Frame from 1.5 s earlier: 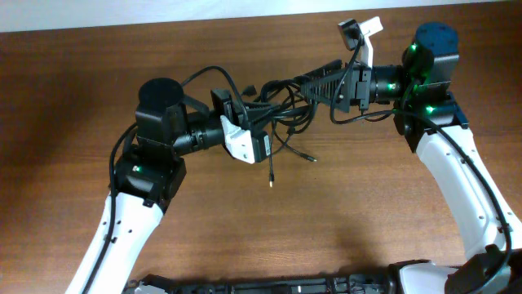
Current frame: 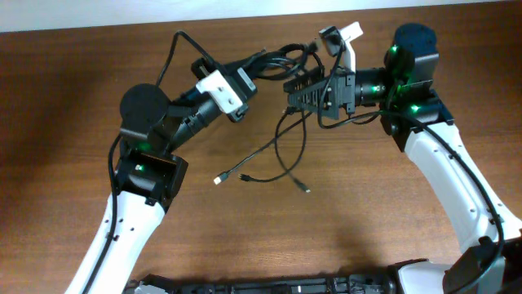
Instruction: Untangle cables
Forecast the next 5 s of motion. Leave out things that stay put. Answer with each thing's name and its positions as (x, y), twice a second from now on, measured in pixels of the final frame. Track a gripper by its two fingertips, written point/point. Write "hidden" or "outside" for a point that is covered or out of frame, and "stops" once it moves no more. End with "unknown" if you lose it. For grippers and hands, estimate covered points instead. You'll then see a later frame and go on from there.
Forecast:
tangled black cables: (284, 98) (273, 104) (262, 109) (257, 111) (250, 116) (260, 125) (268, 123) (285, 103) (294, 99) (276, 143) (265, 167)
robot's left gripper: (265, 55)/(266, 56) (249, 70)/(249, 70) (244, 88)/(244, 88) (244, 89)/(244, 89) (229, 90)/(230, 90) (264, 116)/(264, 117) (273, 117)/(273, 117) (275, 108)/(278, 133) (240, 84)/(272, 123) (218, 88)/(256, 104) (213, 95)/(252, 108)
robot's right gripper: (291, 99)/(287, 88) (322, 70)/(321, 69) (313, 90)/(315, 97) (281, 120)/(287, 116) (287, 135)/(302, 139) (279, 107)/(289, 122) (270, 111)/(273, 114) (290, 92)/(290, 92) (304, 82)/(304, 82) (296, 103)/(296, 98) (299, 128)/(309, 125)

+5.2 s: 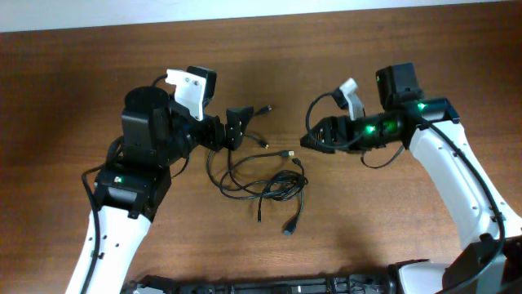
tangled black cables: (261, 177) (260, 177) (260, 177) (261, 177) (260, 177) (263, 173) (283, 150) (299, 131) (302, 124) (305, 119) (307, 117)
robot's left gripper: (213, 95)/(252, 108) (213, 96)/(252, 109) (213, 96)/(252, 109) (213, 96)/(252, 109) (213, 96)/(252, 109) (213, 103)/(251, 115) (212, 117)/(250, 131) (247, 125)/(275, 154) (286, 117)/(310, 149) (293, 126)/(312, 150) (301, 125)/(307, 132)
robot's right gripper: (303, 144)/(326, 146) (300, 177)/(316, 187) (292, 183)/(297, 186) (297, 179)/(305, 182) (290, 181)/(299, 185) (283, 161)/(283, 161) (316, 104)/(316, 104) (320, 90)/(320, 90) (322, 80)/(322, 80) stops

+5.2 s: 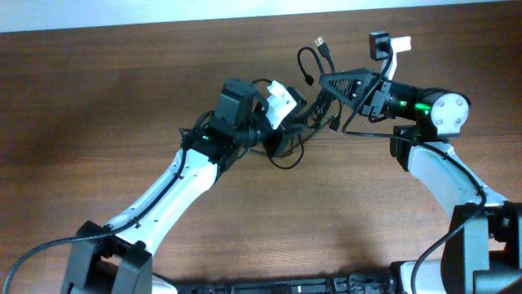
tangled black cables: (308, 116) (271, 88) (264, 93) (278, 102) (284, 111) (271, 111) (246, 105) (272, 110) (298, 116) (304, 118) (291, 106)
robot's left gripper: (305, 124)/(306, 125) (242, 87)/(242, 87) (246, 85)/(246, 85) (264, 92)/(264, 93) (281, 98)/(282, 98) (230, 107)/(230, 107) (243, 96)/(243, 96) (277, 93)/(277, 93) (281, 95)/(281, 95) (289, 94)/(289, 94) (270, 75)/(270, 75)
robot's right gripper: (321, 81)/(321, 81) (342, 72)/(342, 72) (351, 78)/(349, 87) (302, 101)/(300, 95) (292, 101)/(292, 101) (312, 92)/(312, 92) (344, 81)/(343, 80) (347, 71)/(343, 75) (346, 80)/(348, 63) (335, 77)/(335, 74) (342, 80)/(360, 89)

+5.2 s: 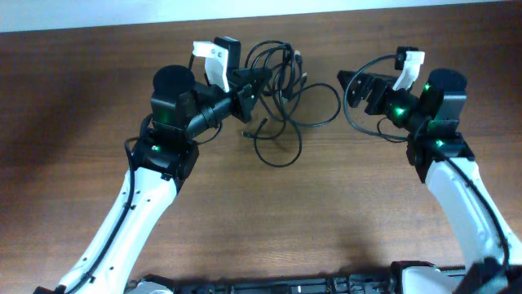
tangled black cables: (285, 100) (304, 115) (309, 112) (320, 108) (327, 106) (323, 110) (320, 114) (310, 92) (317, 88) (318, 79) (318, 78)
robot's left gripper: (271, 72)/(271, 72) (293, 87)/(293, 87) (310, 98)/(310, 98) (321, 106)/(321, 106) (335, 135)/(335, 135) (312, 135)/(312, 135) (310, 114)/(310, 114) (305, 75)/(305, 75) (307, 68)/(307, 68) (337, 89)/(337, 89) (299, 59)/(299, 59)
robot's right gripper: (340, 75)/(365, 76) (322, 85)/(345, 77) (325, 77)/(337, 72) (327, 73)/(327, 72) (371, 60)/(371, 60) (370, 75)/(382, 75) (364, 91)/(365, 93) (324, 96)/(332, 101) (293, 101)/(309, 107) (303, 83)/(323, 94) (302, 74)/(320, 81)

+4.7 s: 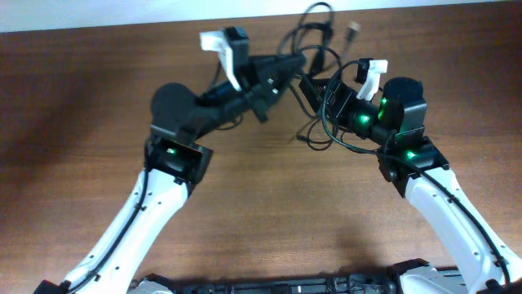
tangled black cables: (316, 73) (320, 83) (322, 88) (311, 87) (282, 81) (271, 98) (273, 114) (265, 127) (265, 100) (277, 113) (283, 127)
robot's left gripper: (303, 59)/(303, 59) (305, 64)/(305, 64) (341, 93)/(341, 93) (291, 57)/(291, 57) (237, 33)/(237, 33) (256, 74)/(256, 74) (259, 93)/(259, 93) (261, 77)/(261, 77) (250, 65)/(250, 65) (257, 86)/(257, 86) (254, 125)/(254, 125)
robot's right gripper: (302, 84)/(322, 95) (303, 74)/(321, 81) (307, 69)/(327, 79) (318, 87)/(342, 104) (324, 95)/(350, 113) (286, 111)/(304, 100) (287, 102)/(297, 85) (282, 119)/(284, 96) (279, 125)/(280, 106) (280, 113)/(282, 90) (308, 87)/(309, 67)

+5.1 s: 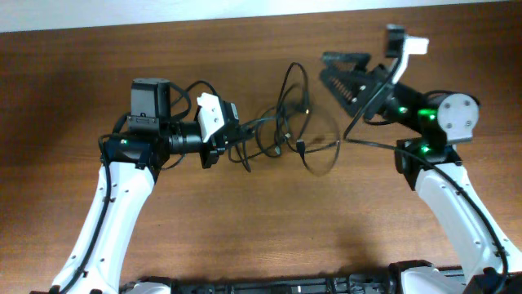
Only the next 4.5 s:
tangled black cables: (284, 129) (271, 121) (274, 119) (283, 134) (319, 127) (335, 132) (294, 160) (282, 141) (275, 141) (285, 112)
robot's left gripper: (253, 132)/(253, 132) (250, 92)/(250, 92) (274, 97)/(274, 97) (275, 120)/(275, 120) (306, 163)/(306, 163) (303, 174)/(303, 174) (261, 158)/(261, 158) (256, 111)/(256, 111) (258, 104)/(258, 104) (261, 115)/(261, 115)
robot's right gripper: (321, 75)/(323, 58) (313, 83)/(314, 89) (286, 95)/(289, 97) (291, 86)/(290, 83) (335, 43)/(336, 49) (391, 32)/(388, 49) (436, 34)/(432, 59) (341, 86)/(340, 93) (297, 117)/(300, 120) (290, 91)/(290, 91)

